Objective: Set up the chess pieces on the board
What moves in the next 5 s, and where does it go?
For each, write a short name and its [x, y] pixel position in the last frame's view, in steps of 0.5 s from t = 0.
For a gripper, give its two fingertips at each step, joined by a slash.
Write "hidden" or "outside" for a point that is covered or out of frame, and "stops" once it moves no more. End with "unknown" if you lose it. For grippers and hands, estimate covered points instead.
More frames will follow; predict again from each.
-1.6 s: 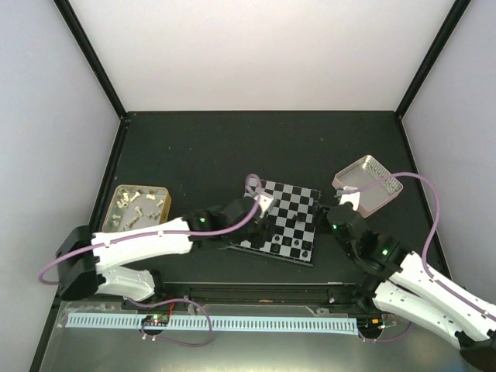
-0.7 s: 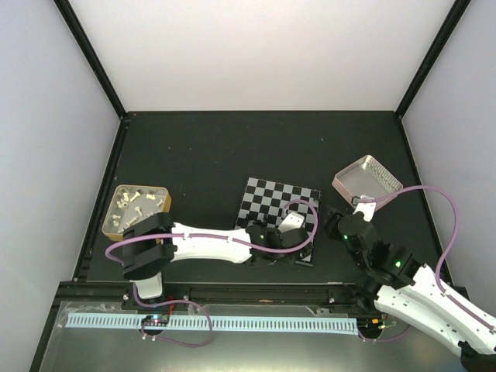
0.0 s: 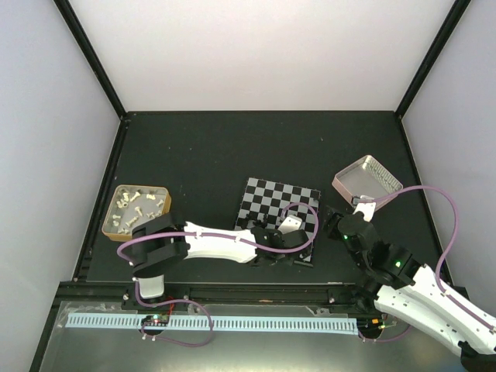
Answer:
left gripper: [305, 251]/[301, 257] [301, 248]/[297, 256] [288, 240]/[283, 250] [255, 221]/[251, 234] [248, 216]/[244, 230] [248, 216]/[244, 230] [248, 216]/[244, 230] [249, 215]/[245, 229] [254, 208]/[249, 222] [259, 206]/[255, 218] [262, 209]/[259, 218]
right gripper: [328, 207]/[324, 226] [326, 207]/[323, 226] [320, 208]/[317, 227] [306, 209]/[305, 224] [299, 210]/[299, 221] [297, 211]/[298, 223] [296, 213]/[298, 224] [296, 215]/[298, 225] [281, 206]/[285, 218] [269, 206]/[274, 216] [264, 210]/[268, 219]

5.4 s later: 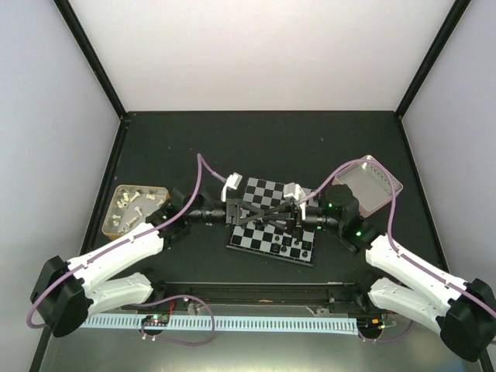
left gripper: [264, 212]/[262, 218] [262, 215]/[260, 221] [268, 226]/[265, 234] [273, 234]/[269, 242] [273, 236]/[270, 244] [274, 239]/[270, 246] [274, 239]/[270, 246] [267, 224]/[263, 234] [250, 201]/[246, 216] [230, 192]/[226, 209] [224, 190]/[220, 208]
right gripper: [261, 213]/[263, 221] [273, 208]/[278, 221] [298, 205]/[299, 223] [307, 206]/[306, 224] [307, 207]/[305, 225] [307, 208]/[305, 225] [307, 208]/[305, 226] [305, 203]/[303, 221] [302, 197]/[300, 214] [300, 196]/[301, 212] [298, 198]/[300, 213]

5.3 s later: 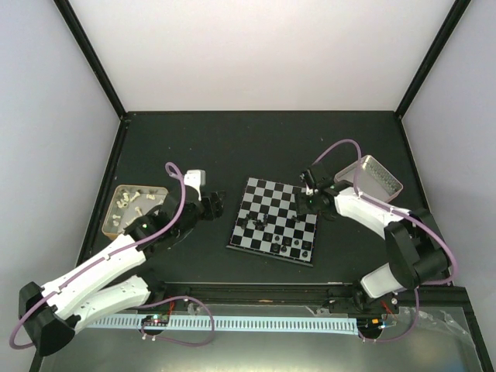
black chess piece: [296, 218] [296, 218] [296, 218] [296, 218] [296, 218] [296, 218] [296, 218] [296, 217] [294, 217] [295, 212] [295, 208]
left gripper: [226, 192]/[222, 209] [227, 193]/[223, 210] [230, 197]/[226, 212] [245, 200]/[240, 214] [269, 203]/[264, 216] [290, 208]/[286, 219] [298, 215]/[294, 223] [296, 215]/[293, 221] [295, 214]/[292, 220] [295, 210]/[293, 215] [294, 205]/[293, 210]
right gripper: [295, 200]/[298, 215] [295, 199]/[297, 214] [293, 203]/[296, 217] [299, 204]/[301, 219] [310, 204]/[310, 221] [319, 204]/[318, 223] [320, 205]/[319, 223] [315, 207]/[315, 223] [303, 212]/[305, 224] [296, 211]/[299, 220] [294, 207]/[296, 214]

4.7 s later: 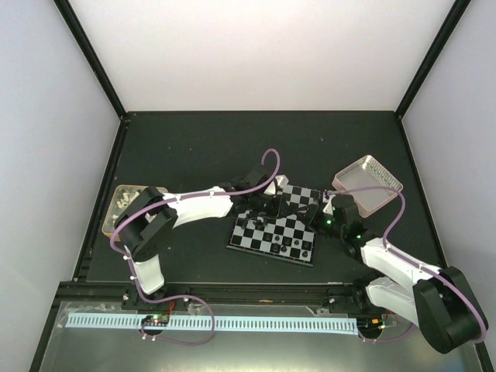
black chess piece: [295, 210] [293, 207] [290, 205] [280, 208] [269, 226] hidden hidden hidden hidden hidden hidden
left gripper: [295, 208]/[294, 212] [293, 204]/[291, 210] [288, 201]/[286, 208] [245, 191]/[243, 206] [216, 189]/[215, 208] [209, 190]/[209, 210] [208, 191]/[208, 211] [209, 193]/[209, 212] stops
right gripper: [295, 209]/[298, 219] [293, 206]/[295, 212] [289, 203]/[291, 207] [279, 206]/[281, 211] [268, 224]/[270, 229] [265, 238]/[269, 242] [266, 246]/[270, 249] [289, 259]/[293, 262] [290, 259]/[295, 262] [286, 254]/[292, 258] [275, 233]/[282, 237]

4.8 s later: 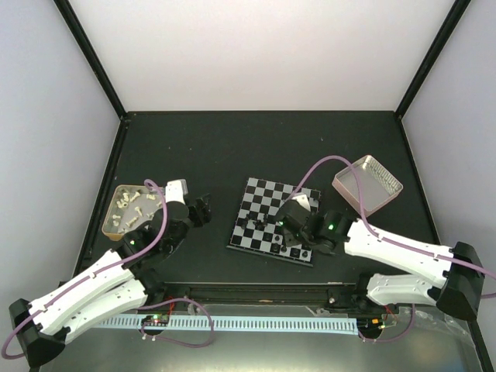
black chess pawn: [260, 225] [260, 225] [260, 225] [260, 225] [260, 225] [260, 225] [260, 234] stops
right gripper: [284, 241]/[291, 245] [260, 220]/[268, 225] [250, 217]/[259, 222] [250, 220]/[259, 224] [253, 222]/[260, 226] [255, 222]/[261, 226] [256, 235]/[262, 238] [256, 236]/[262, 239] [256, 234]/[264, 238] [257, 231]/[264, 235] [258, 225]/[266, 229]

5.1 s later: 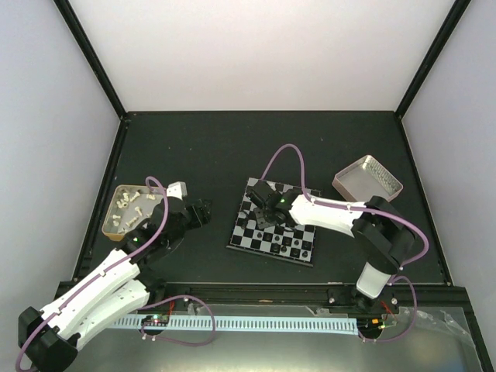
black chess piece: [247, 220] [246, 220] [246, 220] [246, 220] [246, 220] [244, 210] [241, 210] [240, 209] [240, 209] [241, 222] hidden
left gripper: [211, 200]/[210, 216] [211, 200]/[210, 216] [211, 200]/[210, 216] [212, 201]/[211, 217] [213, 201]/[211, 217] [228, 205]/[224, 218] [244, 212]/[240, 222] [245, 213]/[242, 222] [243, 209]/[240, 215] [245, 220]/[242, 226] [247, 236]/[243, 241]
right gripper: [258, 224]/[266, 228] [256, 222]/[263, 226] [252, 223]/[260, 227] [247, 220]/[254, 225] [244, 218]/[249, 223] [243, 208]/[246, 213] [240, 207]/[243, 212] [240, 206]/[242, 212] [241, 204]/[244, 211] [265, 191]/[271, 203] [287, 194]/[289, 210]

